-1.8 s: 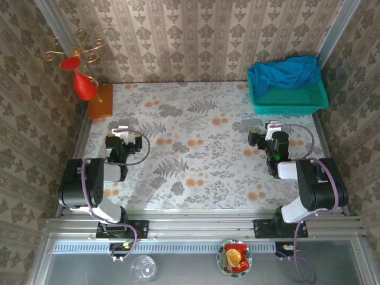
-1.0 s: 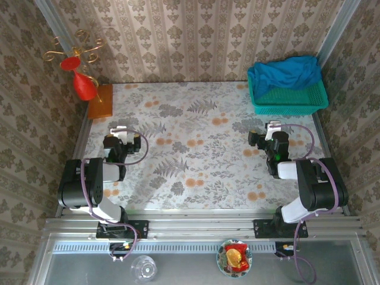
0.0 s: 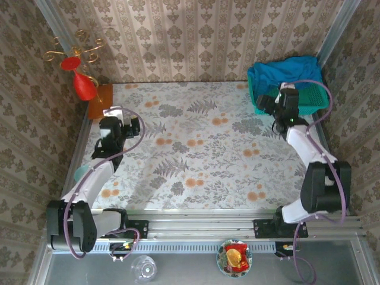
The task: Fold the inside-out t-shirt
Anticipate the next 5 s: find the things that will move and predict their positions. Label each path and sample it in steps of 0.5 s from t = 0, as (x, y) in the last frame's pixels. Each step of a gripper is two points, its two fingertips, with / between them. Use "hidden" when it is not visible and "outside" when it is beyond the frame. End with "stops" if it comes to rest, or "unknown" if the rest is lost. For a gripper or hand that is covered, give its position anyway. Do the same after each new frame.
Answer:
blue t-shirt: (284, 74) (284, 74) (284, 74) (283, 73) (278, 69) (240, 73) (203, 89) (181, 126) (189, 133) stops
robot's left gripper: (111, 121)/(133, 119) (118, 126)/(138, 124) (120, 128)/(141, 126) (121, 123)/(141, 122) (128, 115)/(147, 114) (130, 101)/(148, 101) (120, 97)/(138, 97) (132, 108)/(146, 108) (154, 130)/(165, 129) (161, 122)/(170, 120) (165, 124)/(174, 122)
robot's right gripper: (263, 99)/(281, 103) (261, 84)/(273, 90) (266, 75)/(275, 85) (271, 76)/(271, 76) (273, 58)/(273, 58) (241, 48)/(241, 48) (193, 41)/(193, 41) (200, 103)/(200, 103) (226, 138)/(232, 139) (214, 146)/(224, 145) (206, 157)/(218, 155)

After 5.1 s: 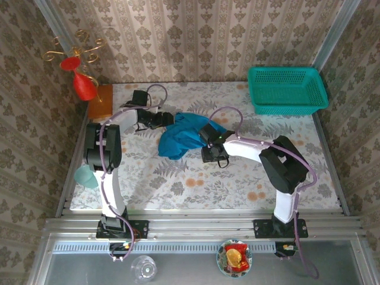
blue t-shirt: (189, 134) (189, 134) (186, 133) (182, 110) (204, 85) (202, 72) (202, 83) (189, 102) (192, 58) (198, 90) (200, 115)
robot's left gripper: (165, 125)/(174, 123) (167, 122)/(175, 120) (171, 119)/(172, 118) (145, 71)/(146, 71) (123, 36)/(123, 36) (99, 7)/(100, 7) (99, 32)/(99, 32) (98, 32)/(99, 32) (117, 22)/(117, 22) (148, 101)/(148, 101) (175, 161)/(181, 162)
robot's right gripper: (207, 157)/(217, 155) (214, 151)/(215, 151) (221, 140)/(221, 140) (236, 101)/(237, 101) (279, 42)/(280, 42) (268, 47)/(269, 47) (276, 56)/(277, 56) (269, 40)/(270, 40) (256, 12)/(256, 12) (244, 74)/(244, 74) (232, 136)/(232, 137)

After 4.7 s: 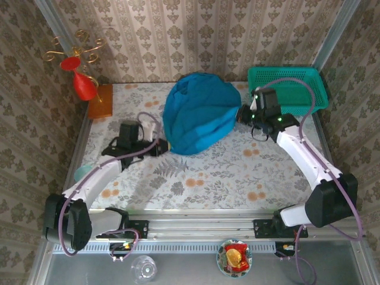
blue t-shirt: (200, 112) (201, 117) (201, 122) (202, 127) (203, 127) (204, 127) (205, 127) (204, 126) stops
robot's left gripper: (169, 145)/(170, 145) (186, 153)/(192, 156) (214, 142)/(221, 146) (221, 142)/(227, 146) (216, 140)/(219, 142) (211, 133)/(211, 133) (213, 122)/(213, 122) (213, 119)/(213, 120) (210, 121)/(211, 121) (221, 120)/(222, 121) (230, 126)/(231, 126)
robot's right gripper: (238, 114)/(239, 114) (229, 145)/(229, 145) (231, 143)/(231, 144) (237, 143)/(237, 143) (243, 142)/(244, 142) (245, 142)/(246, 142) (239, 155)/(246, 157) (213, 159)/(214, 158) (209, 144)/(209, 144) (196, 123)/(200, 123) (188, 124)/(203, 123)

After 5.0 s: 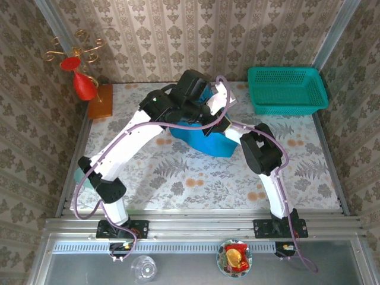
blue t-shirt: (204, 123) (202, 132) (200, 140) (198, 148) (195, 146) (192, 144) (191, 145) (193, 157) (193, 158) (194, 160) (189, 158)
robot's left gripper: (230, 125)/(231, 126) (222, 123)/(222, 123) (179, 110)/(180, 110) (169, 130)/(169, 130) (161, 140)/(161, 140) (147, 144)/(148, 144) (134, 139)/(134, 138) (144, 133)/(152, 130) (186, 151)/(194, 153) (194, 156)/(200, 157) (193, 137)/(193, 137)
robot's right gripper: (189, 124)/(203, 123) (195, 138)/(205, 136) (210, 157)/(210, 157) (206, 146)/(206, 146) (200, 137)/(200, 137) (220, 132)/(221, 132) (249, 143)/(250, 144) (234, 150)/(242, 152) (208, 164)/(217, 164) (208, 162)/(208, 162) (206, 169)/(207, 169)

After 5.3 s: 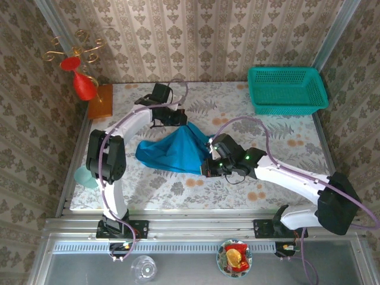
blue t-shirt: (182, 152) (177, 147) (179, 147) (180, 148) (188, 151) (193, 153) (193, 153) (192, 153) (197, 149) (203, 146) (204, 146)
robot's left gripper: (186, 122)/(186, 122) (181, 128)/(189, 129) (181, 133)/(193, 137) (187, 143)/(189, 144) (164, 126)/(165, 126) (165, 160)/(171, 160) (175, 138)/(185, 140) (180, 138)/(180, 138) (166, 134)/(166, 134) (161, 138)/(168, 137) (172, 148)/(177, 150)
robot's right gripper: (202, 171)/(202, 171) (202, 166)/(211, 166) (210, 140)/(224, 140) (217, 144)/(217, 144) (235, 135)/(236, 135) (233, 156)/(242, 156) (207, 145)/(219, 142) (225, 138)/(226, 138) (255, 137)/(257, 137) (209, 144)/(217, 143) (201, 151)/(214, 148)

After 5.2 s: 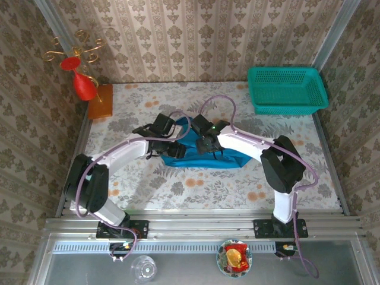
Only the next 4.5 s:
blue t-shirt: (204, 147) (207, 147) (213, 141) (215, 141) (214, 142) (214, 142) (216, 141) (219, 140) (223, 141) (223, 142)
robot's left gripper: (174, 151)/(183, 153) (177, 150)/(179, 150) (177, 132)/(177, 132) (185, 128)/(185, 128) (189, 126)/(189, 126) (188, 125)/(188, 126) (187, 125)/(187, 125) (171, 122)/(177, 124) (171, 140)/(178, 141) (174, 138)/(178, 138)
robot's right gripper: (203, 149)/(217, 145) (215, 133)/(215, 133) (229, 116)/(230, 116) (219, 124)/(230, 123) (189, 138)/(200, 128) (183, 144)/(195, 129) (198, 134)/(198, 134) (246, 119)/(246, 119) (270, 126)/(271, 126) (271, 126)/(272, 126)

